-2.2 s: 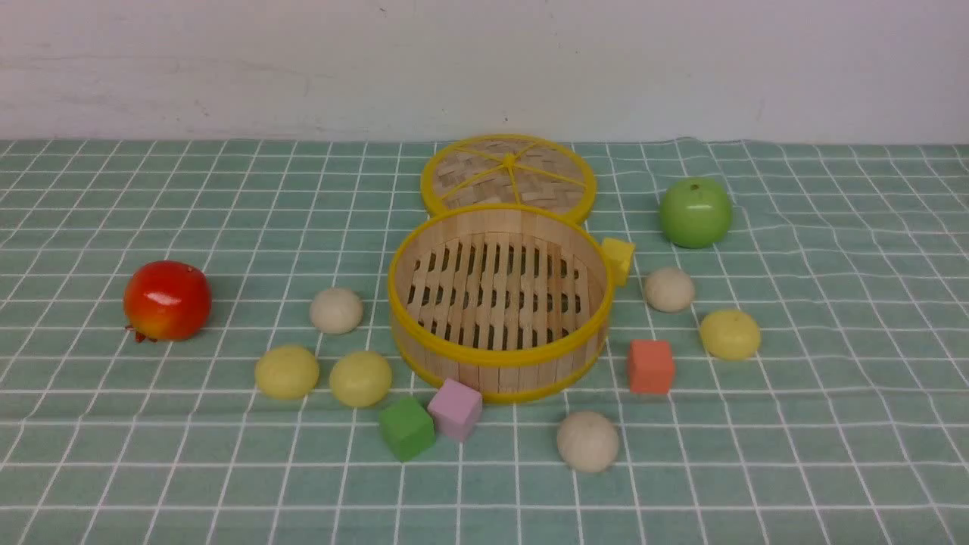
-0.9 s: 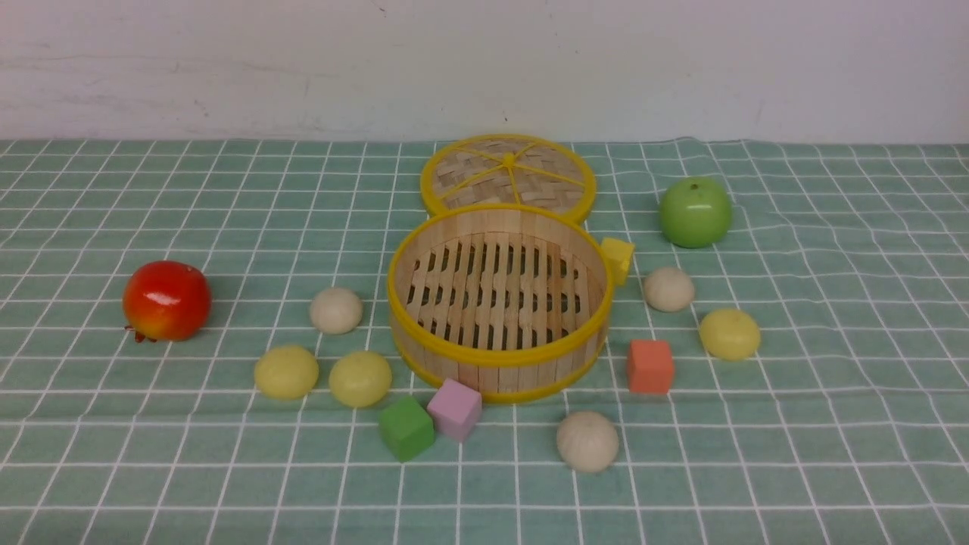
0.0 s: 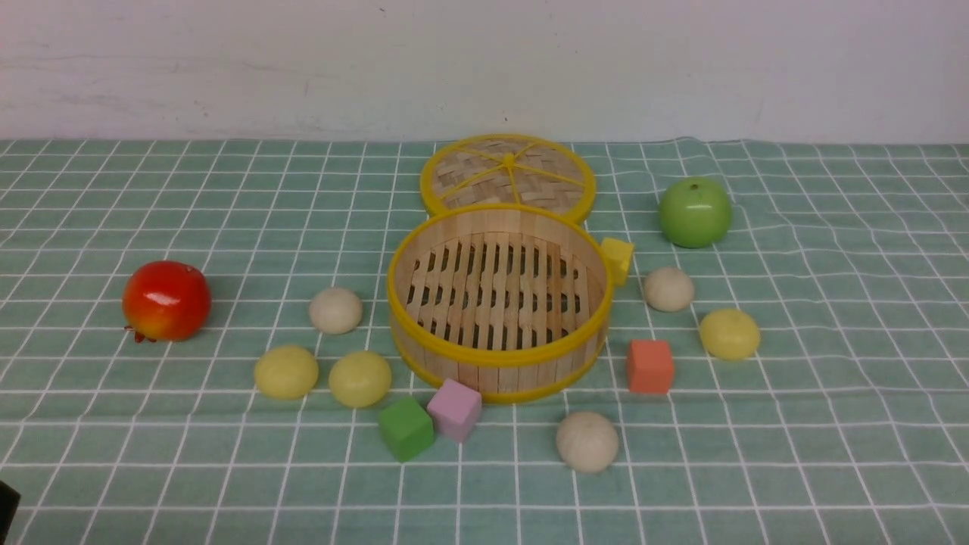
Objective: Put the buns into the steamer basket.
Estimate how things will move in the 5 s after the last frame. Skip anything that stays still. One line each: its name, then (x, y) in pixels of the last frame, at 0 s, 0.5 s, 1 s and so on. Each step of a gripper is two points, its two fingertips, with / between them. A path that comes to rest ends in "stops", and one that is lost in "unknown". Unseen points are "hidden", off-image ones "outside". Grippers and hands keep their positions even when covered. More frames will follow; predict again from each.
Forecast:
yellow bun: (286, 372) (286, 372) (286, 372) (286, 372) (286, 372) (286, 372) (286, 372) (286, 372) (286, 365) (285, 356) (285, 347)
robot's left gripper: outside outside outside outside/(35, 323) (102, 399)/(137, 381) (220, 386)/(254, 379) (274, 318)/(304, 320) (271, 347)/(300, 350) (275, 350)/(304, 353) (291, 357)/(292, 358) (288, 338)/(288, 338)

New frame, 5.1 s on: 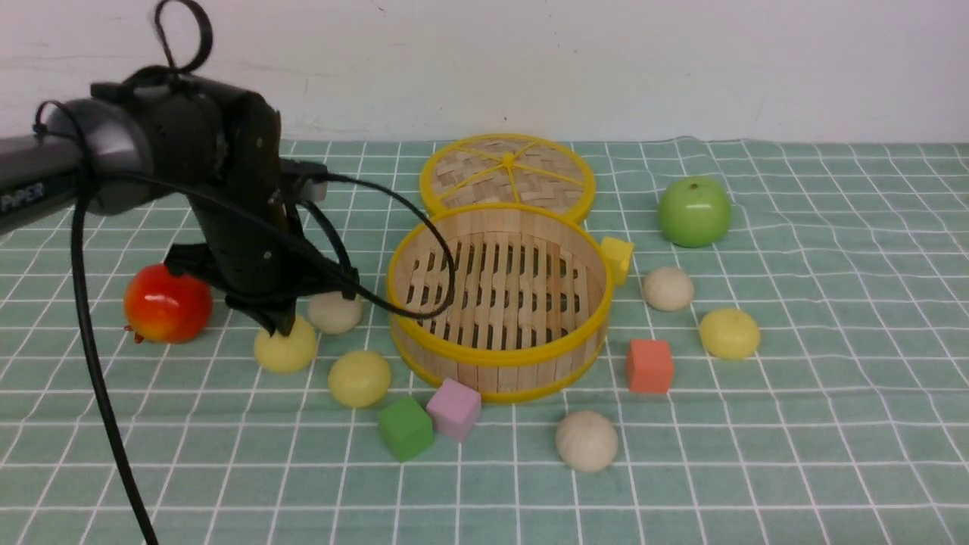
yellow bun: (285, 345) (379, 280) (444, 304) (443, 318) stops
yellow bun: (360, 378) (360, 378) (360, 378) (360, 378) (360, 378) (360, 378) (360, 378) (360, 378) (360, 378) (356, 383) (421, 362)
robot's left gripper: (288, 322)/(288, 322) (427, 220)/(427, 220) (451, 300)/(452, 300) (441, 301)/(464, 302) (342, 217)/(390, 225) (272, 307)/(303, 306) (353, 317)/(381, 319) (355, 348)/(384, 351) (356, 361)/(382, 365) (361, 366)/(361, 366) (471, 245)/(471, 245)

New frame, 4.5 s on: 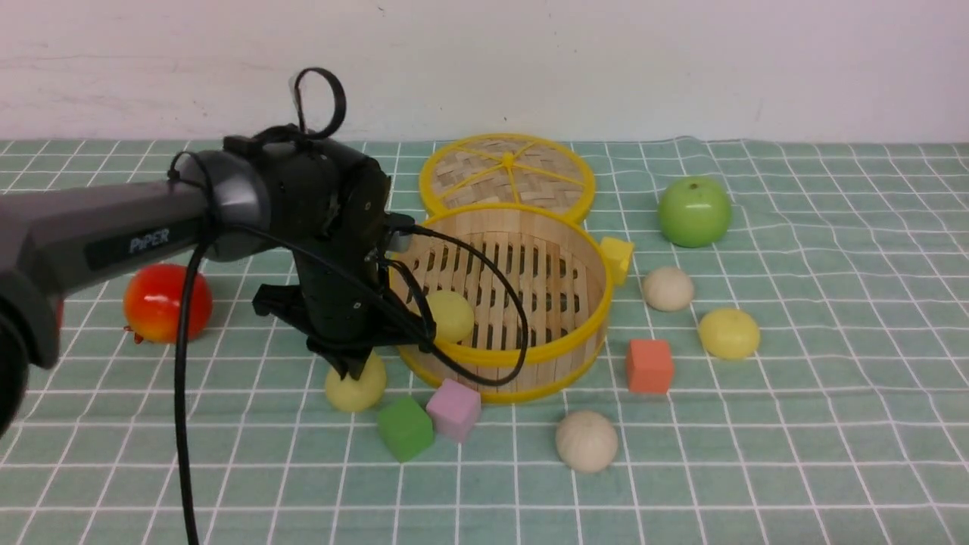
yellow bun: (356, 383) (421, 362) (486, 341) (512, 333) stops
robot's left gripper: (361, 366)/(361, 366) (471, 245)/(471, 245) (525, 317)/(525, 317) (508, 311)/(539, 315) (350, 171)/(392, 173) (271, 251)/(299, 247) (296, 271)/(323, 267) (322, 255)/(350, 254) (326, 268)/(354, 267) (324, 279)/(351, 280) (330, 296)/(350, 297)

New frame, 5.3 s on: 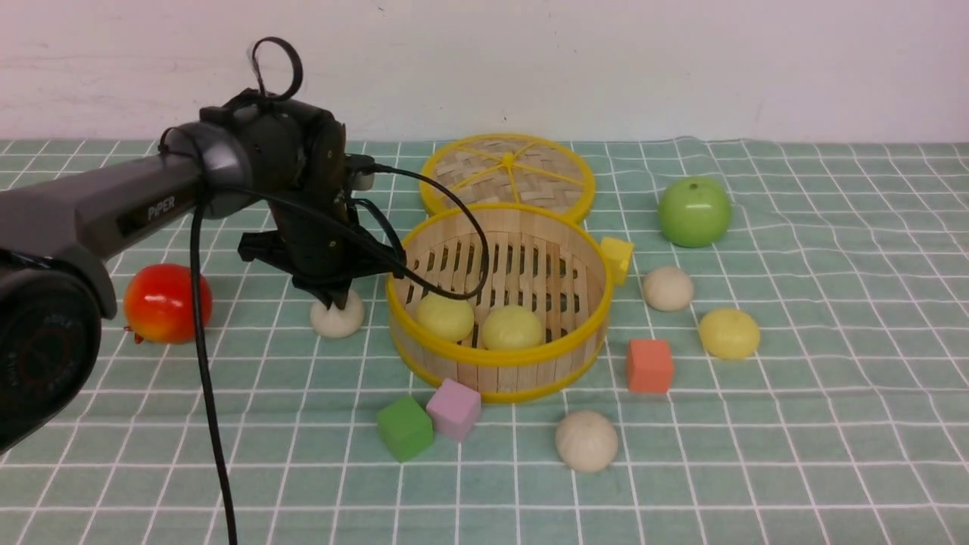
white bun: (338, 313) (394, 221) (430, 261) (439, 275) stops
robot's left gripper: (343, 297)/(343, 297) (389, 190)/(389, 190) (444, 258)/(445, 258) (426, 257)/(457, 256) (384, 175)/(420, 174) outside outside outside outside outside outside

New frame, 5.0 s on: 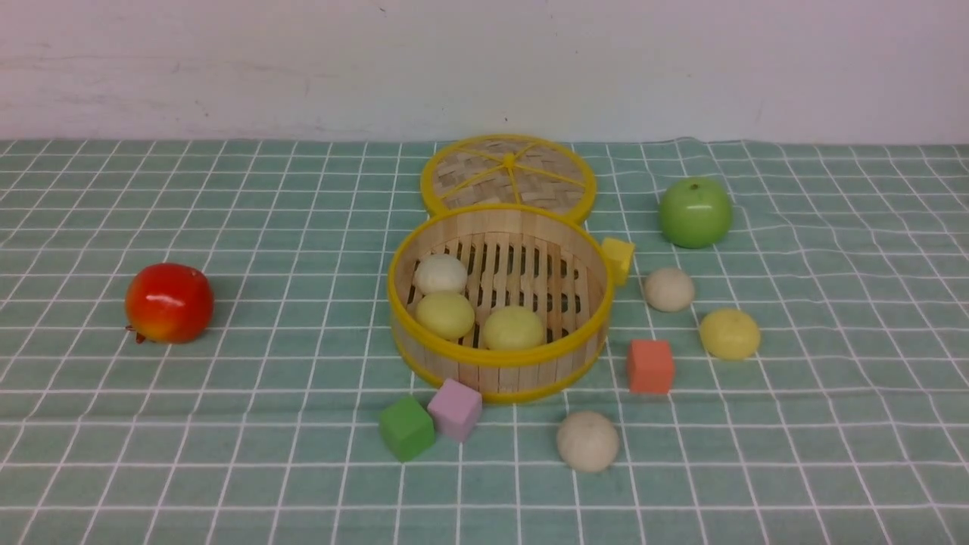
robot's right gripper: outside outside outside outside outside outside outside (865, 415)/(898, 414) (685, 340)/(711, 335) (592, 419)/(618, 404) (565, 428)/(591, 415)

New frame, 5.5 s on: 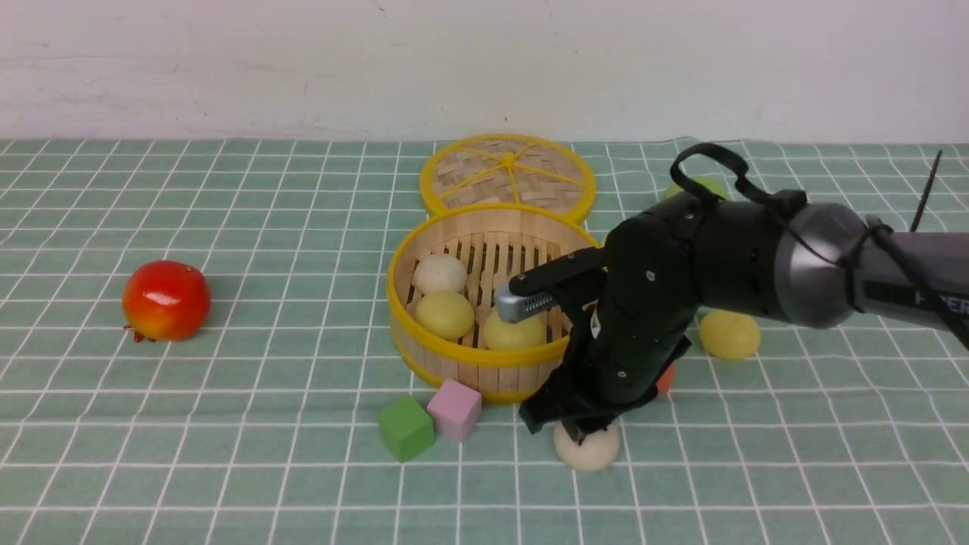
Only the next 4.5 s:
white bun: (587, 441) (591, 445) (579, 393) (568, 341) (561, 310) stops
robot's right gripper: (561, 433)/(586, 420) (578, 435)/(581, 434) (578, 304)/(581, 303) (564, 273)/(566, 272) (552, 304)/(561, 301) (550, 266)/(598, 252) (747, 251)/(796, 247) (739, 296)/(775, 293) (715, 313)/(747, 311) (720, 323)/(730, 322)

